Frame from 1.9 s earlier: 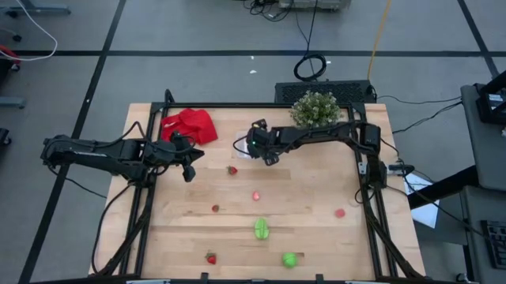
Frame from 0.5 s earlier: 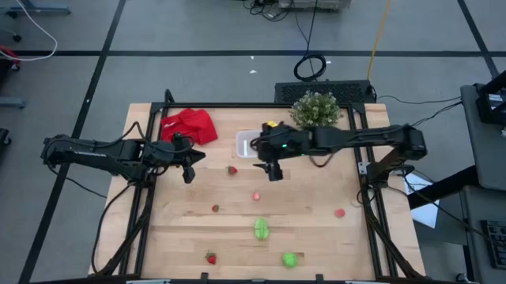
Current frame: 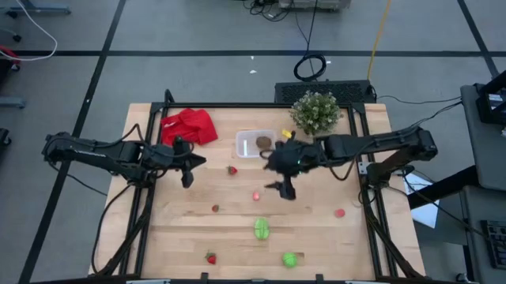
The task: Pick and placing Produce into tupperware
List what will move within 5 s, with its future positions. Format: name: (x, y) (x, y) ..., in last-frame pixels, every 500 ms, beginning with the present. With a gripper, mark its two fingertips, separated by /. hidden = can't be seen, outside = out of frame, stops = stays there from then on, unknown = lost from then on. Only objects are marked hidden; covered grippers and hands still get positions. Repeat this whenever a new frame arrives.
robot's left gripper: (206, 160)/(207, 162) (207, 166)/(208, 167) (204, 169)/(204, 170) stops
robot's right gripper: (264, 188)/(263, 171) (262, 218)/(261, 203) (251, 209)/(255, 197) (248, 193)/(256, 184) (250, 196)/(259, 187) (251, 203)/(258, 194) (244, 211)/(249, 202) (236, 211)/(239, 201) (257, 213)/(263, 202) (251, 209)/(256, 198) (245, 207)/(250, 196)

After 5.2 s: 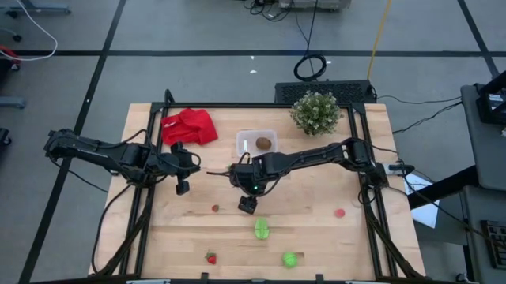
robot's right gripper: (245, 206)/(249, 195) (248, 201)/(253, 191) (251, 203)/(256, 193) (252, 200)/(257, 189) (254, 201)/(259, 190) (252, 201)/(256, 190) (253, 201)/(258, 191) (251, 200)/(256, 190) (254, 201)/(259, 191) (257, 202)/(262, 193) (258, 202)/(261, 195)

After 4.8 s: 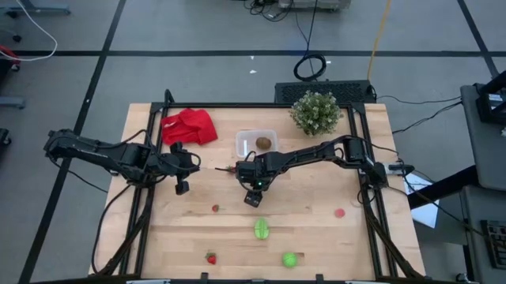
robot's right gripper: (258, 203)/(262, 195) (259, 201)/(261, 196) (253, 201)/(255, 197) (248, 180)/(249, 176) (250, 143)/(252, 139) (249, 140)/(251, 136) (251, 145)/(253, 141) (250, 146)/(252, 140) (248, 146)/(251, 140) (246, 147)/(250, 137) (241, 152)/(244, 140)

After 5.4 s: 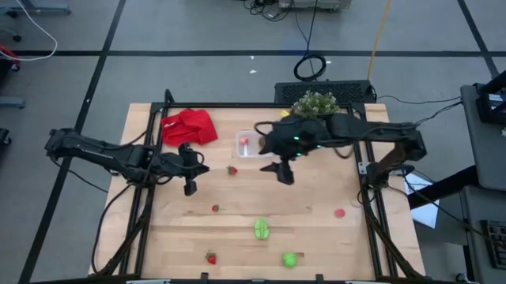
robot's left gripper: (210, 169)/(210, 171) (219, 171)/(220, 175) (220, 168)/(224, 177) (223, 163)/(229, 172) (222, 161)/(228, 170) (227, 161)/(232, 170) (227, 161)/(232, 169) (226, 162)/(231, 170) (224, 165)/(229, 173) stops
robot's right gripper: (260, 169)/(260, 154) (272, 173)/(271, 158) (279, 175)/(277, 160) (282, 176)/(280, 161) stops

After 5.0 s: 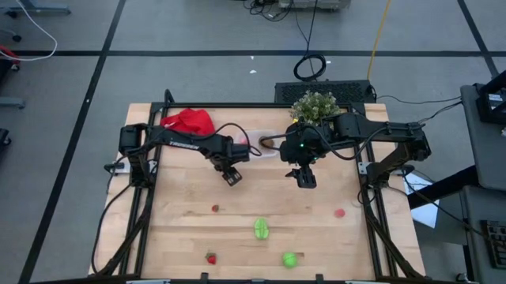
robot's left gripper: (222, 167)/(228, 175) (223, 168)/(229, 175) (224, 166)/(230, 173) (224, 166)/(230, 173) (225, 167)/(229, 173) (225, 167)/(229, 172) (224, 168)/(228, 172) (224, 163)/(228, 168) (230, 144)/(234, 150) (241, 134)/(245, 139) (247, 139)/(250, 144)

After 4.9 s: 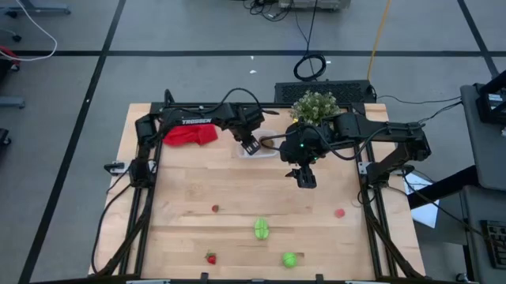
robot's left gripper: (246, 139)/(250, 144) (248, 139)/(252, 144) (249, 139)/(252, 143) (251, 139)/(255, 144) (250, 137)/(256, 144) (236, 137)/(242, 145) (215, 169)/(222, 179) (205, 202)/(213, 212) (204, 234)/(213, 243) (208, 241)/(219, 248) (205, 253)/(217, 257)

